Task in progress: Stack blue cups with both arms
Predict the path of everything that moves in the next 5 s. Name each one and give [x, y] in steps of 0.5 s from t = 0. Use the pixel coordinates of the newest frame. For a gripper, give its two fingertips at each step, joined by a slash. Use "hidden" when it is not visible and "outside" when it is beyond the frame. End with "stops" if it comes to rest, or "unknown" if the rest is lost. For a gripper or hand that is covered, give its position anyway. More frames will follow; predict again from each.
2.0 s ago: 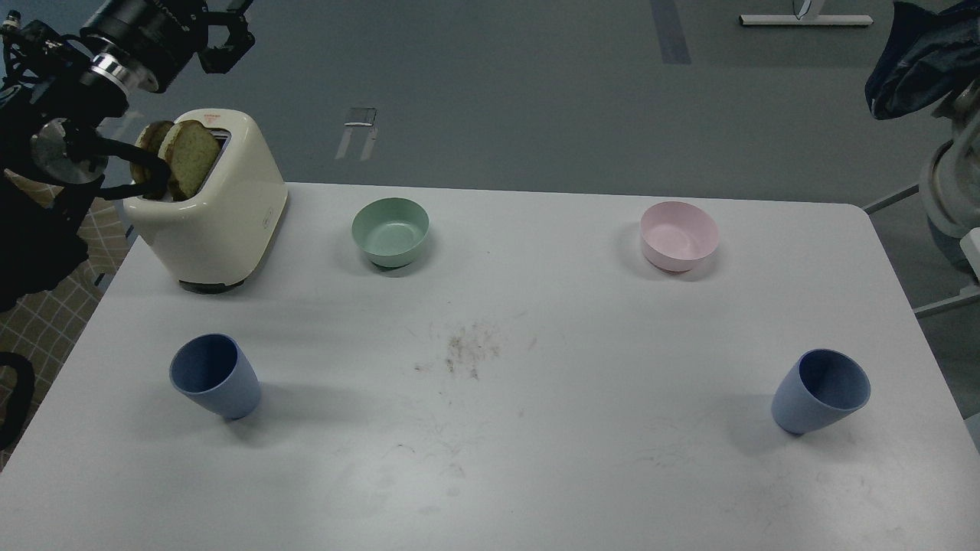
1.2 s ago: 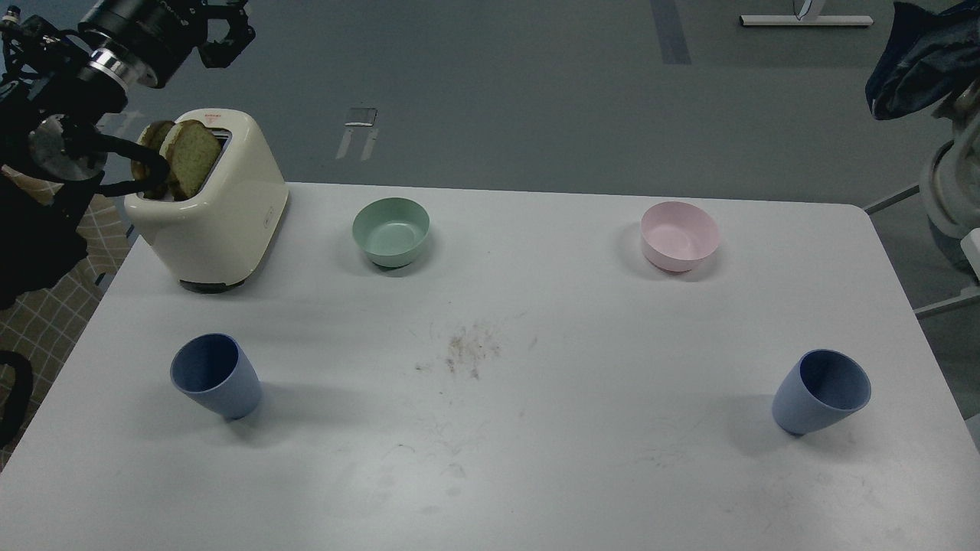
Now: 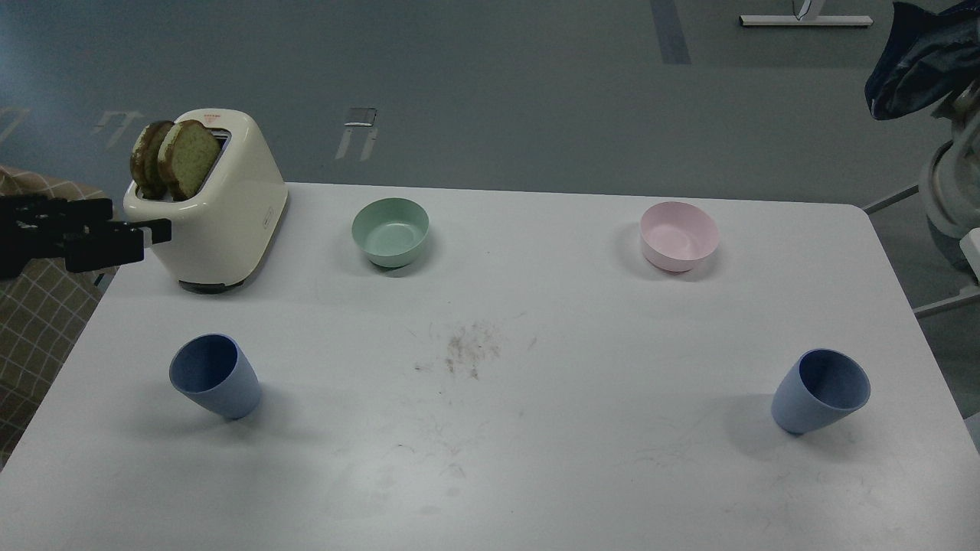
blue cup: [216, 376] [216, 376] [216, 376] [216, 376] [217, 372] [329, 283] [497, 300] [510, 313] [507, 321] stops
robot's left gripper: [168, 239]/[112, 218] [185, 320]/[139, 293] [204, 346]/[168, 327] [205, 351]/[195, 347] [201, 351]/[201, 351] [307, 257]/[307, 257] [496, 266]/[496, 266] [513, 283]/[513, 283] [505, 300]/[502, 295] [514, 315]/[488, 271] [502, 76]/[459, 88]

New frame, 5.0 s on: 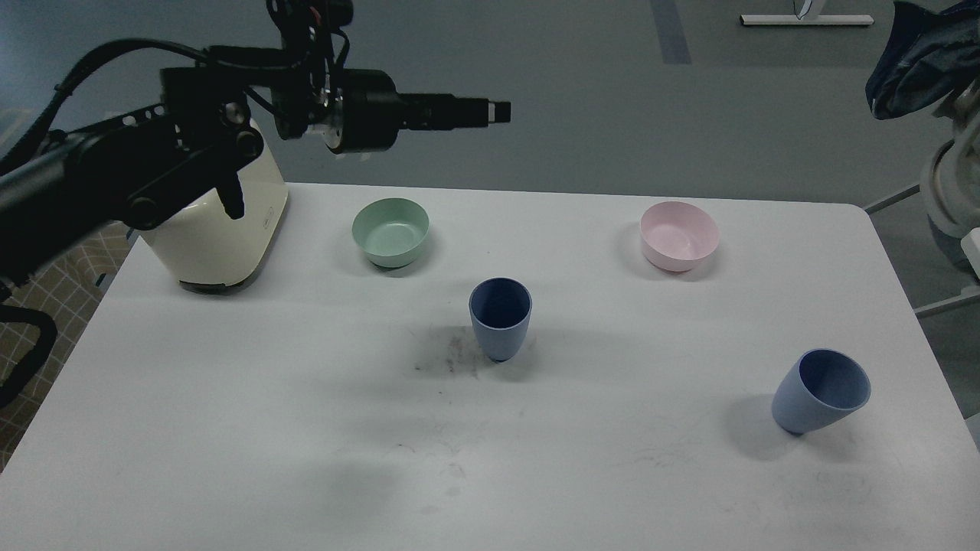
blue cup: [819, 392] [819, 392] [819, 392] [819, 392] [819, 392] [819, 392] [819, 392] [817, 385] [784, 259] [663, 184] [510, 243]
robot's left gripper: [500, 70]/[457, 84] outside outside outside/[216, 2] outside/[223, 6] outside/[231, 9] outside/[235, 15] outside/[243, 16] outside/[245, 11] outside/[271, 1] outside
robot's right gripper: outside outside [886, 204]/[941, 197] [880, 418]/[936, 397] [855, 366]/[908, 353] [830, 356]/[882, 348] [827, 376]/[873, 368] [843, 379]/[843, 379] [835, 299]/[835, 299] [663, 124]/[663, 124] [520, 239]/[520, 239]

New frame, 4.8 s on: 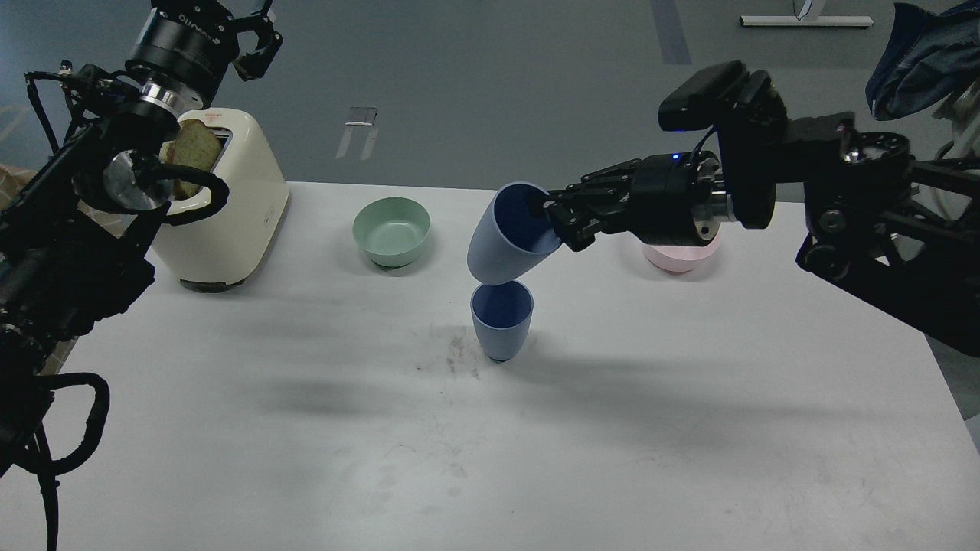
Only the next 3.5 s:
blue cup: [513, 234] [504, 263] [511, 270] [514, 274] [505, 285] [498, 294] stops
robot's right gripper: [532, 210]/[532, 210] [517, 238]/[517, 238] [527, 255]/[527, 255] [529, 250]/[529, 250] [515, 261]/[530, 248] [502, 259]/[548, 223] outside outside

